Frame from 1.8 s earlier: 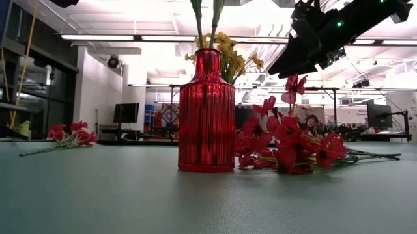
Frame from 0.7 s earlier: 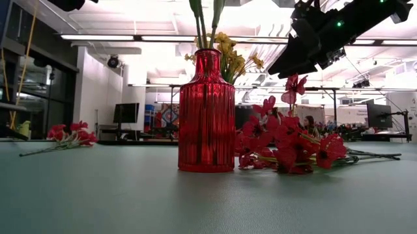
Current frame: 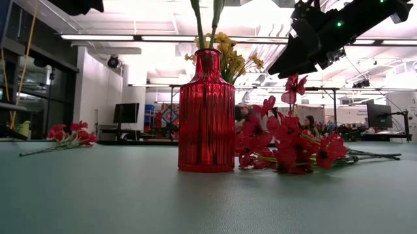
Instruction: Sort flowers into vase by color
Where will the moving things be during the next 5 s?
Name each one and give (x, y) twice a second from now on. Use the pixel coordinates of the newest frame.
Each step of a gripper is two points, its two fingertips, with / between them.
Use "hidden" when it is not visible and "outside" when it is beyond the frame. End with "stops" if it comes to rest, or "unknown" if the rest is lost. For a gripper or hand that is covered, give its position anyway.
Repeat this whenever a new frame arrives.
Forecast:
crimson flower bunch: (321, 143) (321, 143) (321, 143) (321, 143) (321, 143) (321, 143) (319, 143) (316, 139) (312, 133) (291, 72) (263, 28)
robot's left gripper: outside outside outside outside (172, 27)/(176, 16) (168, 73)/(176, 68) (169, 78)/(177, 73) (168, 79)/(176, 74) (170, 66)/(175, 58) (173, 44)/(175, 31) (173, 38)/(174, 25)
robot's right gripper: (270, 73)/(279, 77) (270, 73)/(279, 77) (270, 73)/(279, 77) (271, 73)/(279, 77) (272, 75)/(281, 79) (308, 115)/(326, 112) (328, 143)/(347, 138) (327, 156)/(344, 151) (329, 143)/(331, 143) (284, 62)/(285, 62) outside

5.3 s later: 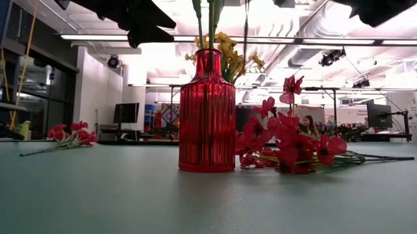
crimson flower bunch: (246, 30) (230, 38) (222, 44) (223, 48) (225, 51) (233, 51) (240, 49) stops
robot's left gripper: (173, 39)/(174, 26) (172, 41)/(174, 29) (171, 43)/(173, 32) (170, 46)/(172, 35) stops
robot's right gripper: outside outside outside (214, 22)/(214, 23) (216, 32)/(219, 37) (239, 41)/(243, 49) (274, 69)/(275, 79) (313, 72)/(308, 94) (354, 97)/(333, 116) (360, 156)/(332, 151) (361, 174)/(336, 167)

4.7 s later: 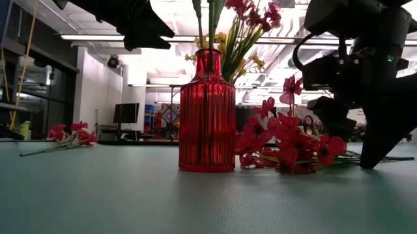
red poppy bunch: (302, 142) (298, 144) (313, 124) (275, 74) (243, 34) (237, 35) (229, 39) (221, 44) (216, 49) (213, 55) (211, 56)
crimson flower bunch: (240, 49) (240, 49) (240, 49) (238, 50) (236, 51) (232, 54) (233, 58) (233, 61) (234, 65) (236, 67) (243, 66)
robot's right gripper: (364, 173)/(333, 164) (345, 165)/(341, 164) (357, 136)/(357, 136) (286, 88)/(286, 88) (238, 24)/(238, 24) outside outside outside (204, 13)/(204, 13) (201, 22)/(203, 31) (220, 19)/(223, 34)

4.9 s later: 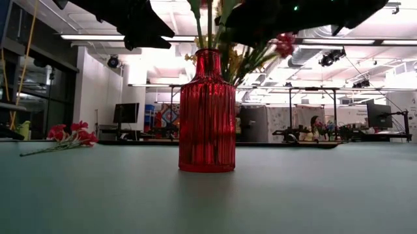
red poppy bunch: (212, 56) (210, 55) (209, 55) (205, 54) (201, 53) (199, 53) (198, 53) (198, 53) (198, 53) (199, 53) (202, 53)
crimson flower bunch: (244, 66) (243, 64) (242, 62) (240, 59) (239, 55) (238, 53) stops
robot's left gripper: (170, 45)/(173, 36) (170, 45)/(173, 35) (171, 43)/(174, 33) (171, 43)/(174, 33) (171, 44)/(174, 33) (171, 44)/(174, 34) (171, 44)/(174, 33) (159, 63)/(160, 58) (184, 85)/(182, 79) (213, 83)/(214, 81) (229, 85)/(232, 83)
robot's right gripper: (216, 24)/(220, 37) (220, 12)/(221, 29) (221, 2)/(218, 26) outside/(218, 24) outside/(228, 2) outside outside stops

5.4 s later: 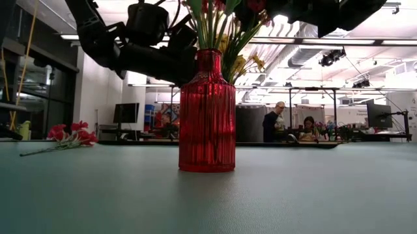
small red flower sprig: (66, 138) (66, 138) (66, 138) (66, 138) (66, 138) (66, 138) (66, 138) (66, 138) (70, 139) (112, 113) (142, 86)
robot's left gripper: (228, 82)/(228, 82) (227, 84)/(227, 84) (228, 85)/(228, 85) (219, 85)/(220, 81) (192, 86)/(192, 81) (160, 82)/(164, 79) (95, 105)/(109, 109) (54, 138)/(72, 144) (57, 148)/(70, 153) (95, 135)/(96, 135) (166, 28)/(166, 28)
robot's right gripper: outside outside outside outside outside outside outside outside/(248, 10) outside/(246, 14) stops

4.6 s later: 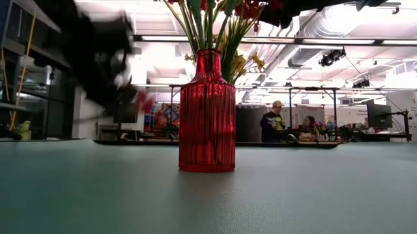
red poppy bunch: (200, 53) (200, 53) (200, 53) (202, 53) (207, 53) (209, 53) (207, 53) (205, 53) (203, 53) stops
small red flower sprig: (123, 107) (147, 81) (171, 56) (194, 37) (211, 33) (219, 36) (220, 46) (220, 51) (222, 56) (223, 60) (224, 61)
robot's left gripper: (112, 117)/(113, 117) (164, 10)/(164, 10) outside outside outside (228, 5)/(228, 5) (227, 19)/(227, 18) (226, 31)/(226, 30) (218, 50)/(217, 40) (202, 72)/(198, 58) (192, 74)/(191, 63)
robot's right gripper: outside/(246, 15) outside/(246, 16) outside/(246, 16) outside/(247, 18) (246, 3)/(247, 21) (247, 6)/(248, 23) (247, 6)/(248, 24) (247, 5)/(248, 23) (247, 5)/(248, 23) (246, 4)/(247, 21) outside/(260, 4)

